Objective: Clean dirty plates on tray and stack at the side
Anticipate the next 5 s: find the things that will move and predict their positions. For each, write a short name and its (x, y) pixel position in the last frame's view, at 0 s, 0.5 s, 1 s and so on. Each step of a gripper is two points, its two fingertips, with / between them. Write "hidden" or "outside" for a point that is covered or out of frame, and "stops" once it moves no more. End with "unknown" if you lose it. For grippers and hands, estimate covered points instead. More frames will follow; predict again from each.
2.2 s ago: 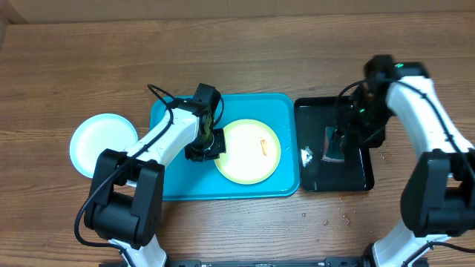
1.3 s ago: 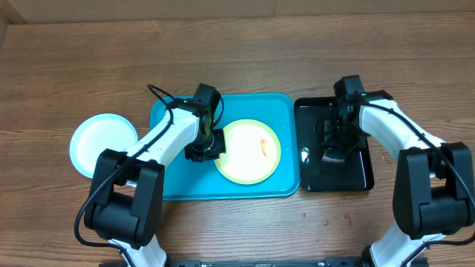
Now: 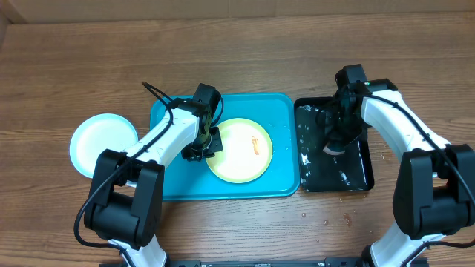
green and pink sponge: (335, 142) (334, 147) (334, 149) (334, 146) (336, 144) (339, 142) (306, 124) (288, 131) (270, 138) (264, 141) (266, 142)
robot's right gripper: (333, 141)/(334, 141) (330, 148)/(337, 149) (333, 148)/(333, 148) (334, 144)/(334, 144) (335, 145)/(335, 145) (338, 140)/(338, 140) (303, 122)/(303, 122) (261, 133)/(261, 133) (264, 137)/(264, 137) (265, 138)/(266, 138) (268, 139)/(268, 139)

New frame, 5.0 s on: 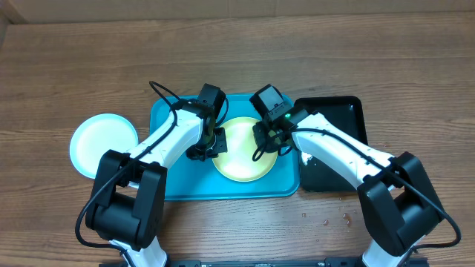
green and pink sponge: (266, 142) (266, 142) (263, 142) (254, 147) (252, 143) (254, 145) (262, 146) (269, 146) (302, 138) (335, 131) (341, 131)
robot's right gripper: (268, 139)/(268, 139) (270, 142)/(270, 142) (262, 147)/(262, 147) (250, 166)/(250, 166) (255, 144)/(255, 144) (244, 156)/(244, 156) (251, 155)/(252, 155) (269, 149)/(270, 149) (282, 129)/(282, 129) (341, 124)/(341, 124) (341, 135)/(342, 135)

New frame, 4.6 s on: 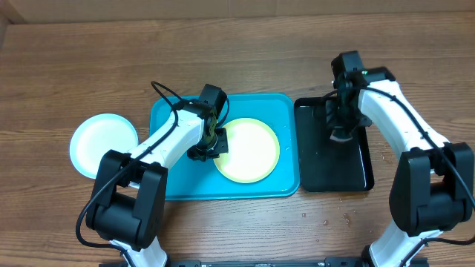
yellow plate: (246, 150) (246, 150) (246, 150) (246, 149) (251, 139) (263, 115) (284, 111) (307, 119) (314, 117) (322, 115) (327, 113)
robot's left gripper: (213, 155)/(214, 155) (214, 153)/(215, 153) (211, 153)/(217, 152) (215, 154)/(215, 154) (212, 136)/(212, 136) (219, 111)/(219, 111) (255, 107)/(255, 107) (277, 111)/(277, 111) (303, 108)/(303, 109) (307, 108)/(307, 108) (306, 106)/(306, 107)
robot's right gripper: (342, 127)/(342, 127) (340, 137)/(342, 137) (340, 110)/(366, 110) (376, 109)/(415, 118) stops

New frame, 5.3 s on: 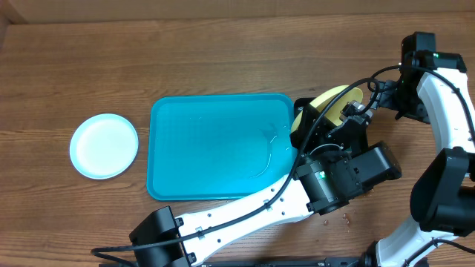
yellow plate: (327, 113) (327, 114) (309, 137) (243, 138) (173, 138) (103, 137) (104, 145) stops
robot's left gripper: (306, 106)/(307, 107) (307, 107)/(307, 108) (276, 121)/(276, 121) (187, 115)/(187, 115) (101, 142)/(101, 142) (72, 161)/(72, 161) (75, 178)/(89, 156) (110, 146)/(131, 120) (131, 137)/(155, 115) stops
robot's right gripper: (376, 109)/(415, 118) (376, 109)/(415, 118) (376, 109)/(415, 118) (376, 109)/(415, 118) (376, 109)/(415, 118) (376, 109)/(415, 118) (376, 109)/(415, 118) (376, 109)/(415, 118) (376, 109)/(415, 118) (366, 94)/(406, 101) (357, 99)/(412, 95)

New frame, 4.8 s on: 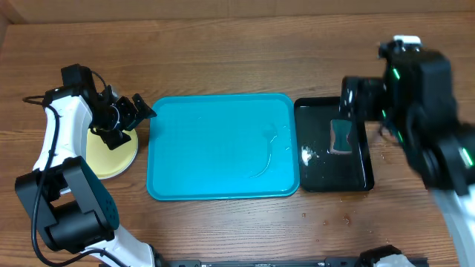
robot's left gripper: (131, 137)/(155, 115) (131, 137)/(155, 115) (131, 137)/(155, 115) (131, 137)/(155, 115) (131, 137)/(155, 115) (131, 137)/(155, 115) (131, 137)/(155, 115) (131, 137)/(155, 115) (125, 122)/(153, 101) (89, 141)/(132, 122) (97, 182)/(141, 166)
robot's right gripper: (344, 88)/(394, 86) (408, 122)/(472, 121) (407, 157)/(463, 141) (361, 148)/(403, 137) (338, 152)/(373, 147) stops

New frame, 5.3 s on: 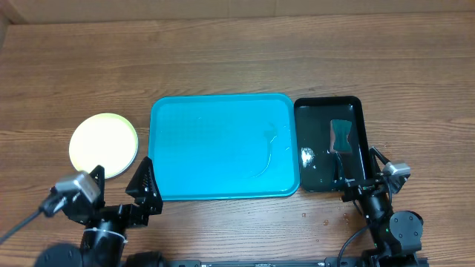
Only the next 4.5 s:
robot's left gripper: (103, 165)/(146, 158) (100, 151)/(146, 164) (114, 144)/(153, 148) (125, 150)/(158, 146) (131, 159)/(169, 155) stops

